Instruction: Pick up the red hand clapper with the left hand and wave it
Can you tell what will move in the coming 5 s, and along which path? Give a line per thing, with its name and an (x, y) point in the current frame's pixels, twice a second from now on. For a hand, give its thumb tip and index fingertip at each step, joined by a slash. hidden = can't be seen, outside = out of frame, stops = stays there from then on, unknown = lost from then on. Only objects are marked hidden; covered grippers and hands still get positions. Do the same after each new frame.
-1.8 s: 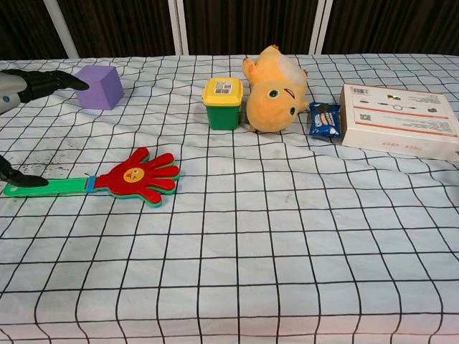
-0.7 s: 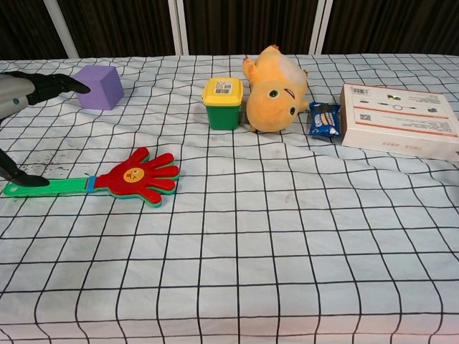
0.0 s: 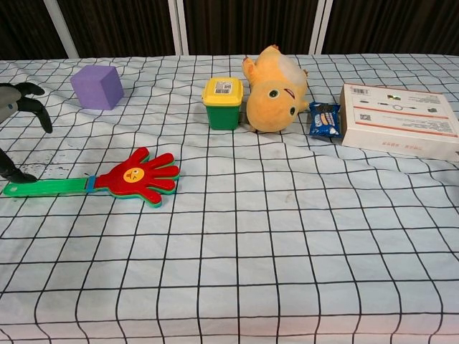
red hand clapper with green handle: (106, 181) (106, 181) (106, 181) (106, 180) (105, 179) (105, 179) (101, 181) (111, 149) (125, 105) (117, 70) (74, 54)
left robot hand: (37, 179)/(50, 133) (60, 186)/(68, 150) (81, 191)/(87, 165) (93, 193)/(99, 172) (94, 191)/(99, 174) (94, 190)/(98, 174) (90, 192)/(96, 174) (102, 162)/(105, 142) (117, 122)/(118, 99) (106, 92)/(107, 63) (59, 76)/(60, 45)

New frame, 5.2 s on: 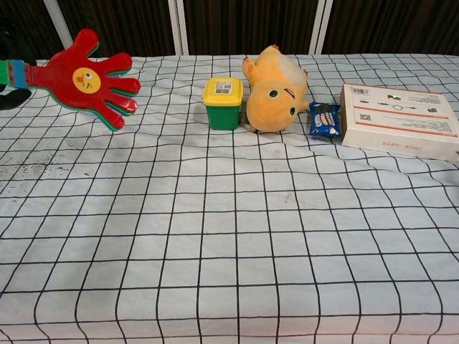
red hand clapper with green handle: (49, 77) (65, 80) hidden (47, 76) (61, 79) (104, 8) (64, 48) (61, 51) (112, 36) (117, 110) (107, 163)
left robot hand: (30, 92)/(33, 66) (43, 93)/(49, 68) (77, 1)/(70, 0) (36, 76)/(37, 55) (44, 92)/(46, 71) (96, 20)/(89, 5) (48, 65)/(47, 36) (42, 64)/(42, 42) (97, 53)/(96, 30) (101, 126)/(107, 101) (90, 169)/(100, 137)

